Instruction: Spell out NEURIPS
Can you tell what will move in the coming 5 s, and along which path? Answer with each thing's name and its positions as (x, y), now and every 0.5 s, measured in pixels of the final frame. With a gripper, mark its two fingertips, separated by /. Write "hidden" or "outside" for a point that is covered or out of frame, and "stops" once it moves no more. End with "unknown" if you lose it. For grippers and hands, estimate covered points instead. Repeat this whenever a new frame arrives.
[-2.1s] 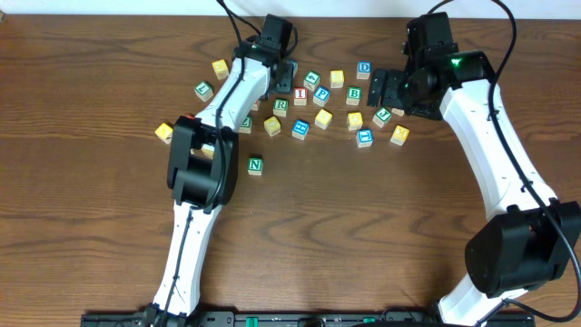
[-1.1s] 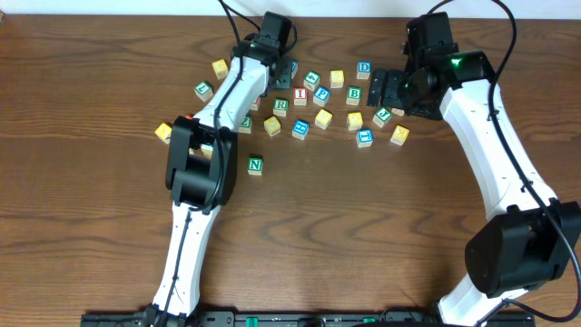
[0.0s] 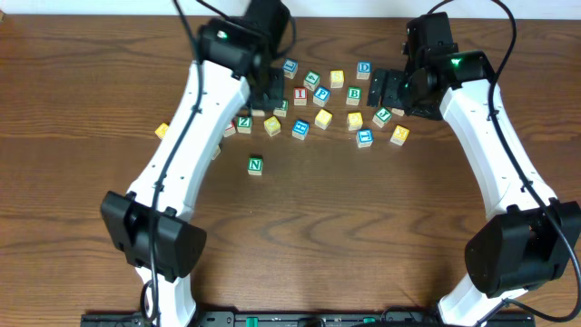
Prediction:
red E letter block: (258, 106) (268, 129) (276, 150) (276, 156) (276, 160) (275, 164) stops
robot's left gripper: (250, 97)/(263, 99) (261, 122)/(273, 124) (270, 141)/(281, 143) (271, 149)/(281, 151) (269, 157)/(280, 158) (270, 157)/(281, 158) (270, 157)/(282, 159) stops

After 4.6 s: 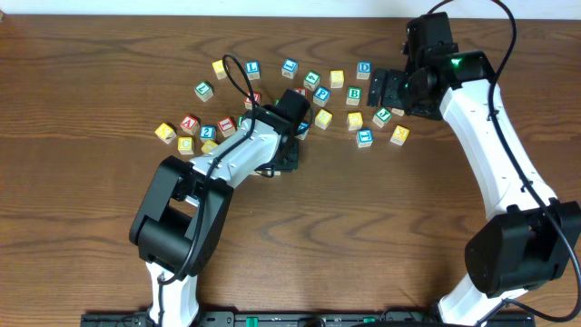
robot's left gripper: (268, 160)/(281, 161) (267, 161)/(281, 163) (265, 164)/(279, 165) (266, 163)/(280, 164) (267, 150)/(285, 150) (248, 127)/(269, 128) (200, 120)/(221, 117) (199, 120)/(223, 117) (198, 104)/(223, 102) (219, 75)/(242, 75) (229, 78)/(251, 80)
robot's right gripper: (371, 95)/(415, 105) (371, 95)/(415, 105) (371, 95)/(415, 105) (371, 95)/(415, 105) (371, 95)/(415, 105) (371, 95)/(415, 105) (371, 95)/(415, 105) (363, 89)/(403, 97) (359, 79)/(402, 81) stops

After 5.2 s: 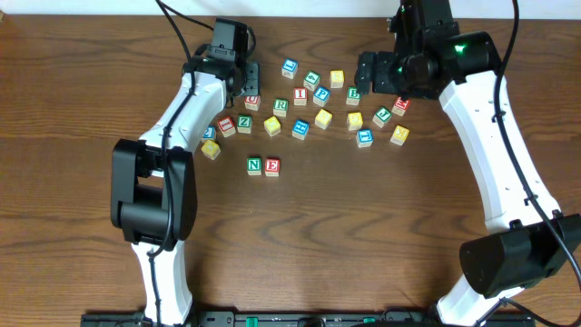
robot's left gripper: (229, 77)/(252, 79) (233, 87)/(254, 89) (240, 89)/(261, 93) (239, 88)/(260, 93) (239, 89)/(260, 93) (241, 92)/(258, 96) (242, 95)/(255, 98) (242, 99)/(254, 101) (243, 97)/(252, 99) (238, 82)/(249, 84) (234, 90)/(245, 90)

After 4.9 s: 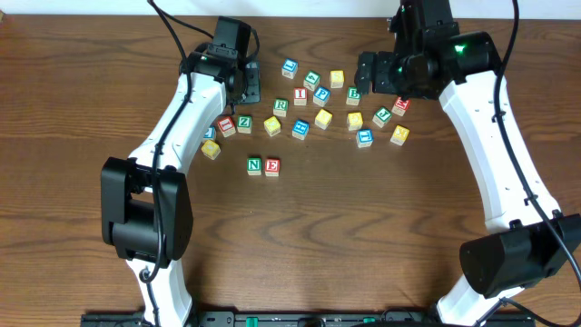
robot's left gripper: (234, 89)/(245, 89) (222, 86)/(234, 86) (249, 116)/(261, 117) (265, 147)/(277, 148) (283, 157)/(295, 159) (291, 163)/(302, 165) (291, 166)/(301, 167) (290, 163)/(300, 163) (289, 164)/(299, 165) stops
robot's right gripper: (357, 80)/(403, 84) (357, 79)/(403, 83) (357, 80)/(403, 83) (357, 79)/(403, 83) (388, 73)/(434, 82) (407, 75)/(453, 88) stops

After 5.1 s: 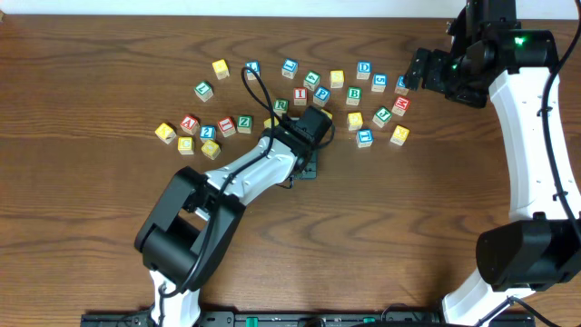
robot's left gripper: (284, 163)/(304, 165) (284, 144)/(306, 146) (220, 131)/(246, 129) (194, 131)/(219, 128) (195, 129)/(220, 127) (196, 130)/(221, 128) (198, 131)/(222, 129) stops
robot's right gripper: (406, 79)/(451, 92) (406, 79)/(450, 92) (402, 82)/(447, 94) (387, 85)/(432, 95) (382, 86)/(427, 95) (382, 84)/(427, 93) (382, 84)/(427, 92) (371, 92)/(416, 99) (364, 94)/(409, 99) stops

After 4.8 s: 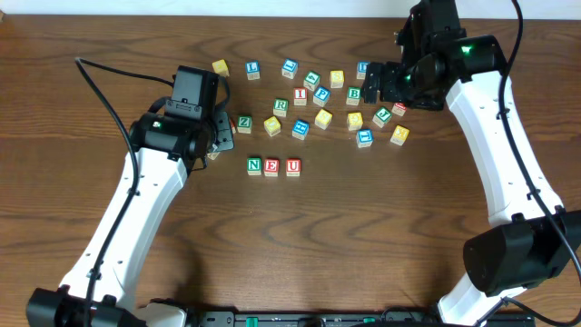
robot's left gripper: (198, 131)/(222, 129) (202, 130)/(226, 128) (202, 126)/(226, 124) (203, 123)/(227, 121) (207, 118)/(231, 116) (217, 107)/(241, 105) (227, 97)/(250, 97) (215, 93)/(237, 92) (222, 83)/(245, 83) (259, 91)/(283, 94) (267, 95)/(291, 99)

